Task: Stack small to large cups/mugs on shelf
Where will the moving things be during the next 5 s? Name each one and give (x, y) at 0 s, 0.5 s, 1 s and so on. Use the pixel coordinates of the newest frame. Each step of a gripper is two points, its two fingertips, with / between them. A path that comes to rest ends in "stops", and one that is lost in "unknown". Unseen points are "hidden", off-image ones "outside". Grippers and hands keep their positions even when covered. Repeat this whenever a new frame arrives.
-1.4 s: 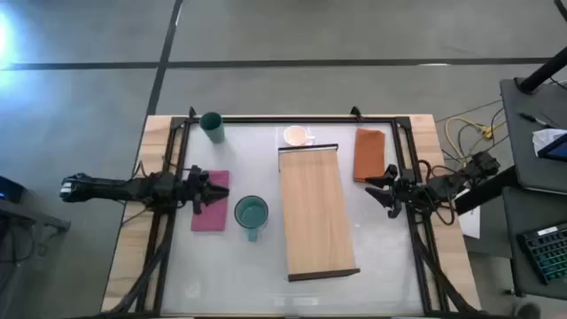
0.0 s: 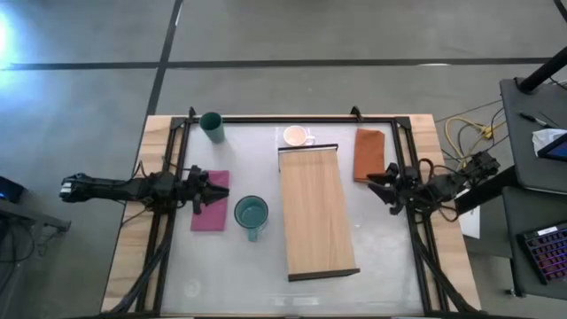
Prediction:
small white mug: (297, 137) (297, 137) (297, 137) (297, 137) (297, 137) (297, 137) (297, 137) (300, 137) (301, 133) (304, 141) (307, 152)
robot's right gripper: (368, 183)/(367, 176) (377, 154)/(375, 151) (357, 108)/(364, 106) (304, 106)/(313, 104) (309, 122)/(317, 117) (301, 130)/(308, 125) (300, 135)/(307, 131) (304, 136)/(309, 134) (305, 128)/(305, 128) (314, 112)/(314, 112) (319, 145)/(319, 145)

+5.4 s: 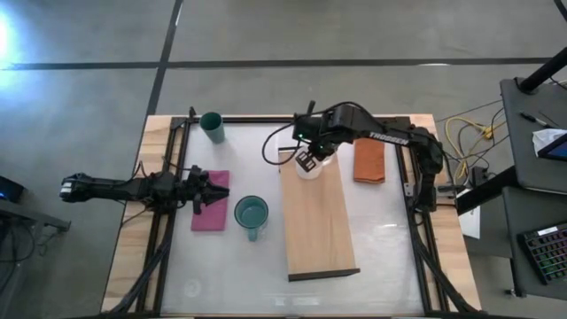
robot's left gripper: (229, 192)/(229, 195) (229, 192)/(229, 195) (229, 192)/(229, 195) (227, 178)/(226, 181) (197, 146)/(195, 148) (224, 175)/(224, 179) (235, 190)/(236, 195) (246, 199)/(247, 204) (255, 202)/(255, 205) (251, 191)/(252, 196) (242, 186)/(245, 197)
robot's right gripper: (317, 153)/(318, 153) (313, 147)/(319, 142) (345, 162)/(349, 161) (361, 179)/(361, 179) (358, 179)/(358, 179) (359, 178)/(359, 178) (356, 178)/(365, 174) (356, 176)/(367, 170) (357, 175)/(367, 169) (359, 171)/(369, 165) (359, 168)/(370, 161)

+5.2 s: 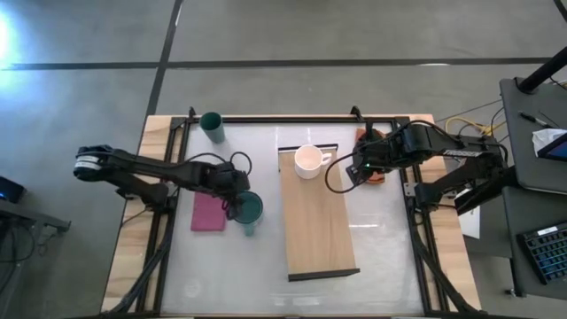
large teal mug: (247, 211) (246, 214) (269, 209) (291, 205) (308, 206) (315, 205) (315, 205) (317, 204) stops
robot's left gripper: (245, 190)/(248, 200) (250, 195)/(250, 196) (257, 178)/(258, 178) (289, 181)/(289, 182) (306, 188)/(306, 189) (307, 182)/(310, 189) (285, 175)/(289, 183) (291, 183)/(295, 191) (294, 189)/(298, 197) (298, 200)/(301, 208) (297, 204)/(300, 212)
robot's right gripper: (359, 168)/(370, 161) (362, 168)/(372, 161) (384, 176)/(394, 173) (377, 189)/(387, 189) (367, 191)/(375, 190) (367, 191)/(375, 189) (350, 205)/(354, 203) (331, 222)/(332, 222) (330, 213)/(331, 213) (336, 198)/(337, 198) (334, 190)/(335, 189)

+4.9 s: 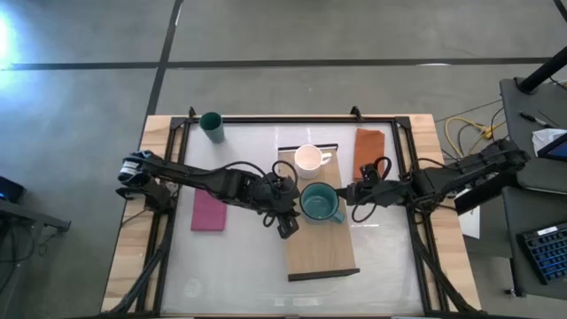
robot's left gripper: (297, 204)/(300, 213) (290, 195)/(294, 204) (297, 185)/(301, 193) (297, 194)/(301, 202) (288, 190)/(291, 199) (291, 190)/(295, 198) (291, 191)/(295, 199) (291, 191)/(295, 199) (291, 188)/(295, 197) (290, 182)/(294, 190) (261, 157)/(267, 164)
robot's right gripper: (334, 191)/(335, 191) (341, 194)/(342, 194) (333, 204)/(334, 204) (331, 189)/(331, 189) (347, 189)/(348, 189) (346, 205)/(346, 205) (348, 201)/(348, 201) (337, 217)/(338, 217) (331, 206)/(332, 206) (330, 209)/(331, 209) (335, 222)/(335, 222)

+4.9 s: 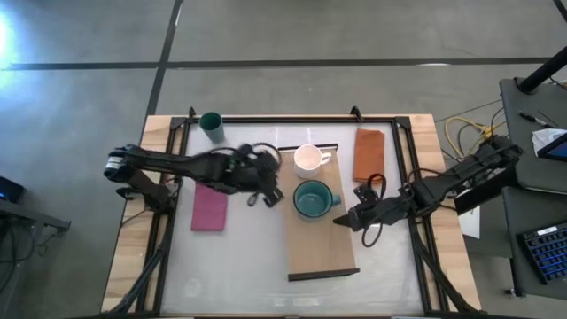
tall green cup: (213, 127) (213, 127) (213, 127) (213, 127) (213, 128) (216, 137) (235, 182) (270, 223) (297, 241) (306, 243) (315, 244)
robot's left gripper: (274, 167)/(279, 175) (230, 124)/(240, 129) (201, 107)/(212, 113) (202, 112)/(211, 119) (208, 116)/(209, 117) (209, 124)/(209, 124) (228, 171)/(228, 171) (266, 218)/(266, 218) (302, 230)/(302, 230) (310, 223)/(310, 223) (315, 227)/(315, 227)
robot's right gripper: (334, 221)/(334, 220) (344, 234)/(347, 232) (350, 233)/(356, 231) (350, 230)/(357, 229) (350, 228)/(357, 228) (349, 227)/(356, 227) (350, 227)/(357, 226) (348, 231)/(353, 229) (346, 233)/(349, 228) (343, 236)/(345, 234) (335, 247)/(335, 247)

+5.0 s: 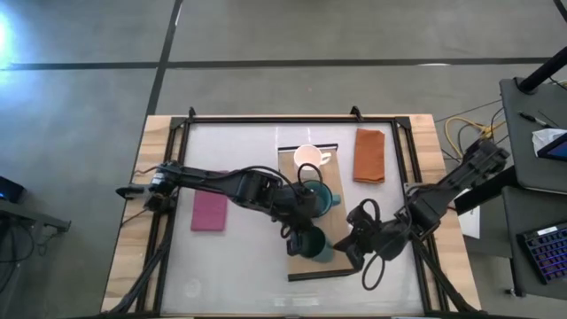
robot's left gripper: (315, 227)/(315, 227) (319, 223)/(319, 224) (316, 214)/(317, 222) (300, 191)/(301, 201) (282, 212)/(279, 223) (243, 166)/(240, 175) (229, 176)/(227, 182) (228, 176)/(227, 181) (227, 170)/(227, 175) (225, 165)/(226, 169) (225, 165)/(226, 169)
robot's right gripper: (335, 247)/(335, 247) (334, 248)/(334, 248) (336, 247)/(336, 247) (344, 238)/(344, 238) (385, 251)/(385, 251) (407, 196)/(407, 196) (397, 200)/(397, 200) (383, 198)/(383, 198) (370, 192)/(370, 192) (364, 185)/(364, 185) (362, 180)/(362, 180)

